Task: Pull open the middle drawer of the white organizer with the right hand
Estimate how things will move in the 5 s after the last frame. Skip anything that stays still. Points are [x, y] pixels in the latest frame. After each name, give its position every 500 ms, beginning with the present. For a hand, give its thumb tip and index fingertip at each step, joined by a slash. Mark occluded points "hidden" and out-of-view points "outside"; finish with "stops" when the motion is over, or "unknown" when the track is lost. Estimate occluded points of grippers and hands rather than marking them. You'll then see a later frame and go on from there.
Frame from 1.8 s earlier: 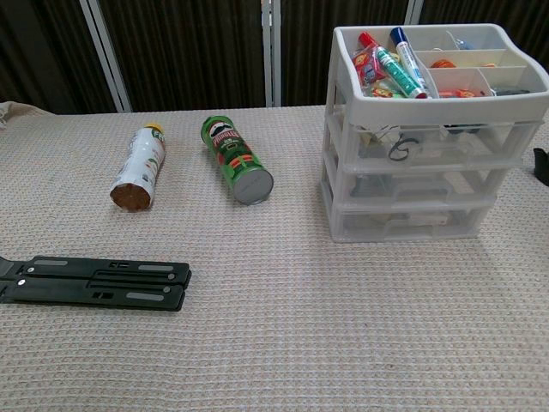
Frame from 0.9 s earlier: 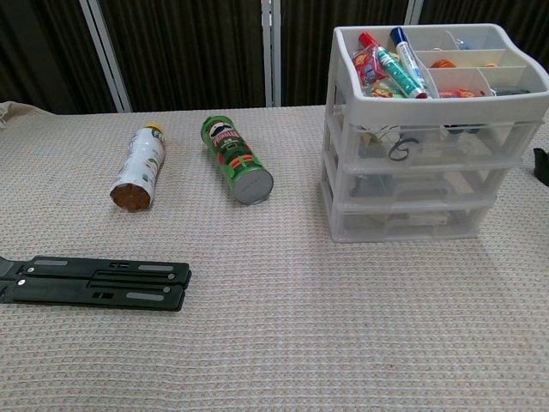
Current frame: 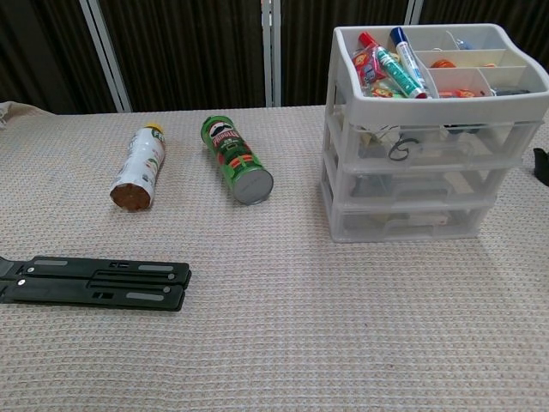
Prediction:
gold binder clip: [371, 135] [371, 135] [371, 135] [371, 135] [371, 134] [369, 133] [369, 133] [367, 132] [363, 133] [361, 136] [360, 137]
right hand: outside outside [491, 204]/[463, 159] [464, 206]/[445, 165] [449, 192]/[435, 159] [436, 189]/[419, 164] [438, 181]/[423, 158] [428, 179]/[416, 156] [414, 181]/[401, 160] [413, 196]/[395, 170] [435, 207]/[413, 169]

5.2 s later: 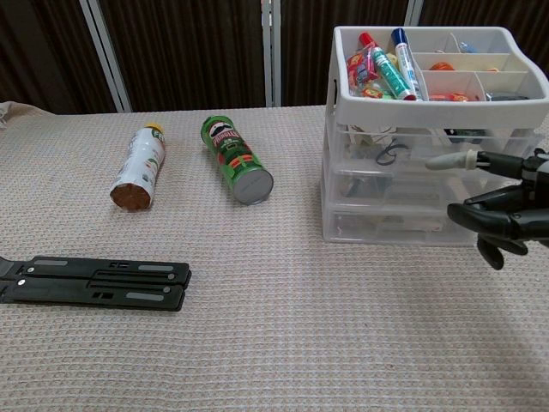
white plastic drawer organizer: [424, 133] [424, 133] [424, 133] [424, 133] [424, 133] [424, 133] [424, 133] [429, 136] [434, 140] stops
clear plastic drawer: [425, 137] [425, 137] [425, 137] [425, 137] [425, 137] [426, 141] [437, 158] [447, 169] [450, 179] [454, 187] [459, 196]
small white item with black cord: [410, 140] [410, 140] [410, 140] [410, 140] [410, 140] [412, 142] [424, 161] [435, 170] [437, 180] [442, 187] [448, 196]
white ball: hidden hidden hidden hidden hidden hidden [417, 145] [429, 155] [433, 166] [433, 169] [414, 167]
gold binder clip: [360, 137] [360, 137] [360, 137] [360, 137] [360, 137] [361, 140] [372, 159] [382, 168] [382, 176] [385, 184] [389, 191]
green toy car: [463, 128] [463, 128] [463, 128] [463, 128] [463, 128] [465, 130] [477, 143] [488, 152] [496, 161] [500, 166] [506, 173]
right hand: [449, 210]/[426, 165] [516, 154]/[501, 89] [515, 159]/[493, 98] [513, 172]/[496, 107] [509, 186]/[493, 126] [505, 191]/[496, 148] [516, 185]/[513, 170] [536, 197]/[535, 181] [545, 206]/[546, 189] outside outside

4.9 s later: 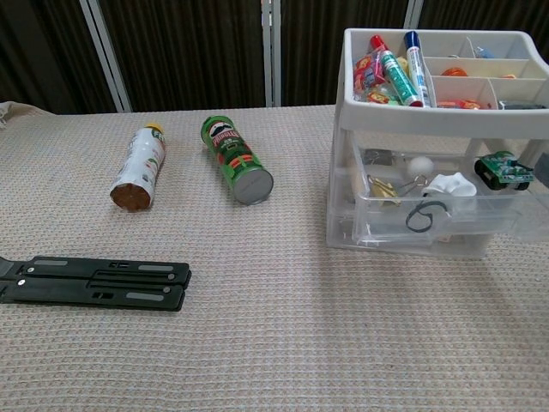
clear plastic drawer: [457, 194] [464, 202] [459, 202] [458, 204] [458, 205] stops
small white item with black cord: [446, 194] [456, 203] [448, 202] [447, 204] [447, 206] [447, 206] [447, 206] [447, 207] [445, 208] [434, 207] [427, 198]
white ball: [420, 169] [391, 161] [383, 155] [394, 171] [401, 180] [401, 180] [401, 180] [401, 181] [401, 181] [399, 181] [394, 180]
gold binder clip: [388, 190] [394, 197] [389, 196] [389, 198] [389, 199] stops
green toy car: [504, 171] [514, 179] [505, 173] stops
right hand: outside outside outside outside outside outside [543, 203]/[536, 154] [515, 208]/[494, 160] [487, 213]/[459, 168] [459, 215]/[437, 180] [441, 206]/[430, 185]

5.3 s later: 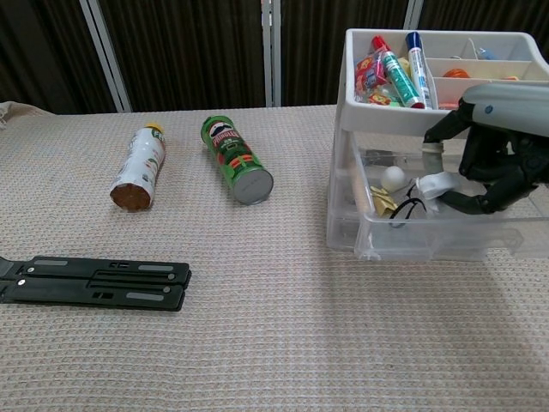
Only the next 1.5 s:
small white item with black cord: [431, 190] [485, 130] hidden hidden
right hand: [438, 195]/[434, 179] [491, 130]/[489, 108] outside outside

